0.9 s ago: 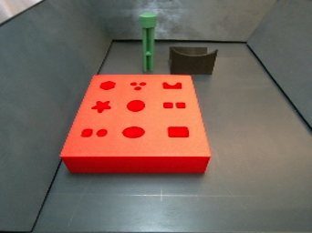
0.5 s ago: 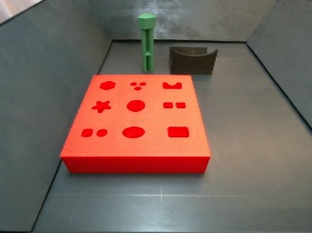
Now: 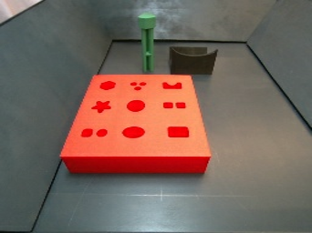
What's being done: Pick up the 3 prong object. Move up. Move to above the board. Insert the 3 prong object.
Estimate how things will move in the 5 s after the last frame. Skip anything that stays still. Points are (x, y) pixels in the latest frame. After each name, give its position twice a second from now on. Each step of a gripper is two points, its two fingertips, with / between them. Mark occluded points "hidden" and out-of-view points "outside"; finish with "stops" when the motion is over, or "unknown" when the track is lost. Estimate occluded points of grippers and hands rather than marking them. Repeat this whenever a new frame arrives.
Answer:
green three-prong peg: (147, 42) (147, 42) (147, 42) (147, 42) (147, 42) (145, 42) (144, 42) (144, 36) (145, 17) (148, 6) (149, 3)
gripper: outside/(139, 0) (164, 9)/(135, 12) (157, 22)/(133, 28) (155, 22)/(135, 30) (151, 31)/(140, 36) (150, 32)/(142, 36) (147, 31)/(139, 34) (147, 25)/(139, 28) (148, 1)/(139, 4) outside outside

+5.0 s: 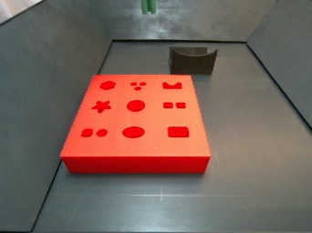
green three-prong peg: (149, 3) (146, 4) (145, 6) (142, 7) (142, 17) (142, 27) (140, 35) (139, 42) (138, 46) (136, 48) (139, 57)
gripper: outside outside outside outside outside (155, 16)/(133, 15) (153, 27)/(132, 27) (151, 35)/(131, 34) (150, 37)/(130, 36) (148, 39)/(128, 38) (151, 50)/(132, 49)

